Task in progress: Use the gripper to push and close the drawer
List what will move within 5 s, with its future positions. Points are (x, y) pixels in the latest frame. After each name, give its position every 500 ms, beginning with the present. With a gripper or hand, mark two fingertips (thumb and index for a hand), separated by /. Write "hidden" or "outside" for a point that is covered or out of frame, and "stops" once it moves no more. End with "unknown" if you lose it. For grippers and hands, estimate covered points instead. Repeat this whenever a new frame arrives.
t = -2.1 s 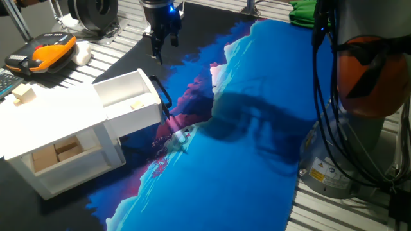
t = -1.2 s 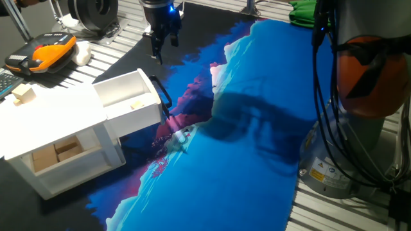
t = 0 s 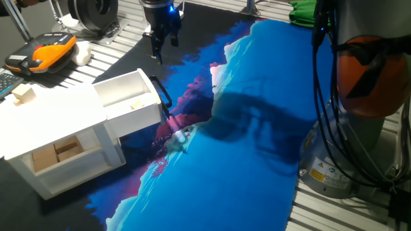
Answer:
gripper: (159, 62)/(174, 45) (160, 61)/(174, 47) (164, 59)/(171, 52) (168, 56)/(168, 55) (168, 56)/(168, 56) (168, 61)/(168, 61) (168, 65)/(168, 65) (168, 67)/(168, 67) (166, 70)/(166, 70) (166, 73)/(166, 73) (166, 74)/(166, 74)

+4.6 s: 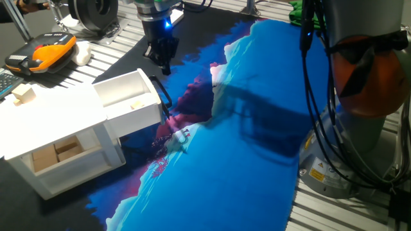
white drawer with black handle: (117, 108) (117, 108) (117, 108) (117, 108) (117, 108) (116, 108) (114, 110) (111, 111) (107, 113) (104, 114) (100, 116)
small wooden block: (137, 105) (137, 105) (137, 105) (137, 105) (137, 105) (137, 105) (135, 107) (132, 108) (128, 109) (124, 111) (121, 113)
human hand: (42, 8)/(48, 6) (42, 9)/(48, 7) (42, 9)/(48, 7) (41, 12)/(47, 10) (40, 12)/(46, 10) (38, 13)/(44, 11) (37, 13)/(43, 11) (36, 13)/(42, 11) (35, 14)/(41, 12) (33, 15)/(39, 13) (32, 15)/(37, 13)
gripper: (166, 73)/(166, 73) (166, 75)/(166, 75) (165, 76)/(165, 76) (165, 81)/(165, 81) (162, 83)/(162, 83) (158, 84)/(158, 84) (155, 86)/(155, 86) (152, 87)/(152, 87) (149, 89)/(149, 89) (144, 91)/(144, 91) (142, 92)/(142, 92)

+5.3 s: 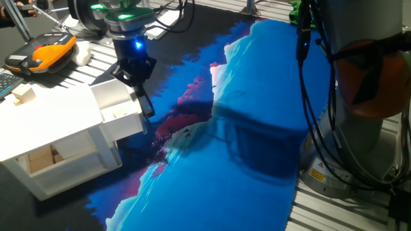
small wooden block: (119, 114) (118, 114) (115, 116) (112, 117) stops

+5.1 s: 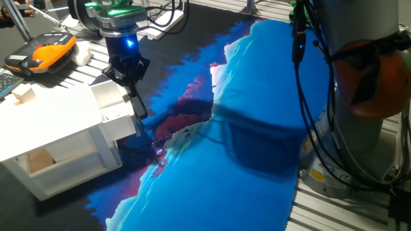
human hand: (28, 15)/(33, 13) (28, 15)/(33, 13) (28, 14)/(34, 11) (31, 11)/(37, 8) (35, 10)/(40, 6) (39, 7)/(45, 4) (44, 3)/(50, 1) (47, 2)/(53, 1) stops

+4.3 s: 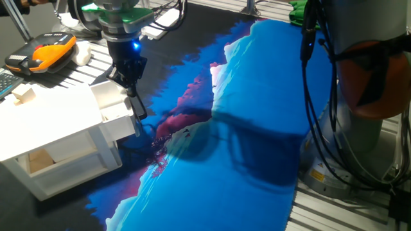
gripper: (131, 94)/(131, 94) (132, 94)/(132, 94) (131, 94)/(131, 94) (131, 95)/(131, 95) (131, 93)/(131, 93) (134, 90)/(134, 90) (139, 92)/(139, 92) (140, 97)/(140, 97) (137, 99)/(137, 99) (139, 94)/(139, 94) (140, 96)/(140, 96)

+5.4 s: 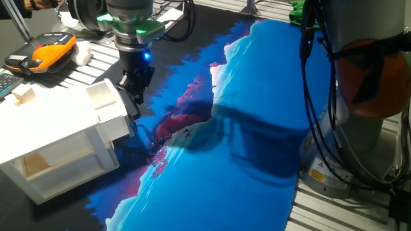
white drawer with black handle: (84, 121) (82, 122) (79, 124) (75, 126) (70, 128) (63, 131) (58, 134) stops
gripper: (139, 101)/(139, 101) (136, 101)/(136, 101) (132, 100)/(132, 100) (127, 102)/(127, 102) (121, 103)/(121, 103) (117, 107)/(117, 107) (112, 110)/(112, 110) (110, 111)/(110, 111) (111, 106)/(111, 106) (110, 102)/(110, 102) (113, 96)/(113, 96)

